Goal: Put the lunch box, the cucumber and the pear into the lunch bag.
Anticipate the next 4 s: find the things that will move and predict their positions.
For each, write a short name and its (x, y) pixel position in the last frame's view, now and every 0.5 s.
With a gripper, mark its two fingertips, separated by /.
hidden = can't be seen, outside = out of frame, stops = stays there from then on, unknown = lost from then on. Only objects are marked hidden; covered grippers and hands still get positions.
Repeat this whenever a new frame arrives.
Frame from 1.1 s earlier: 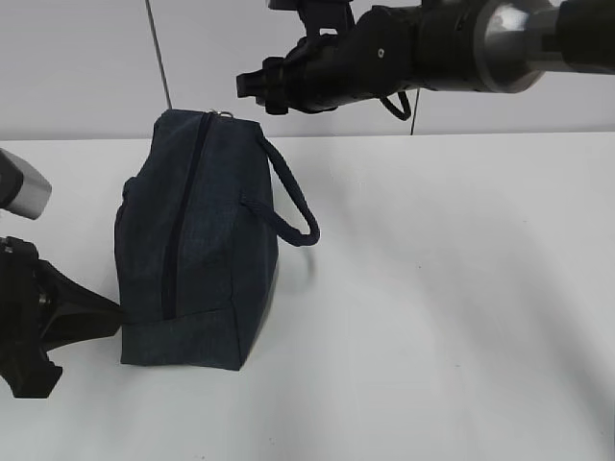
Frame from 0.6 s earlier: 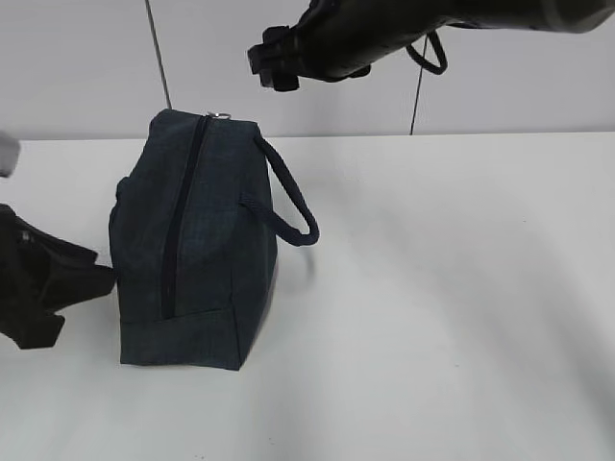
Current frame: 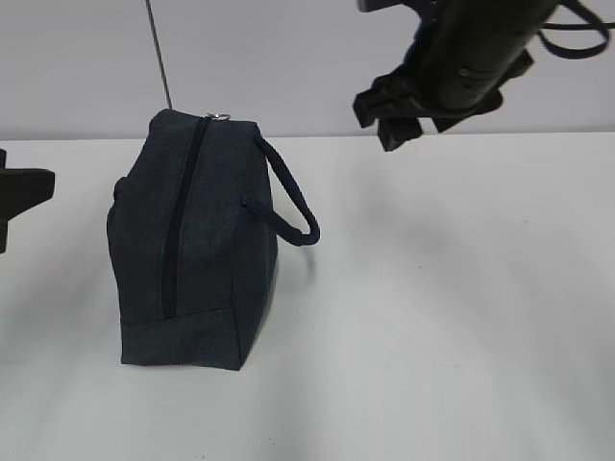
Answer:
robot's left gripper: (15, 166)/(48, 179) outside/(19, 244) outside outside stops
robot's right gripper: (392, 143)/(437, 127) (520, 198)/(574, 178) outside outside outside stops

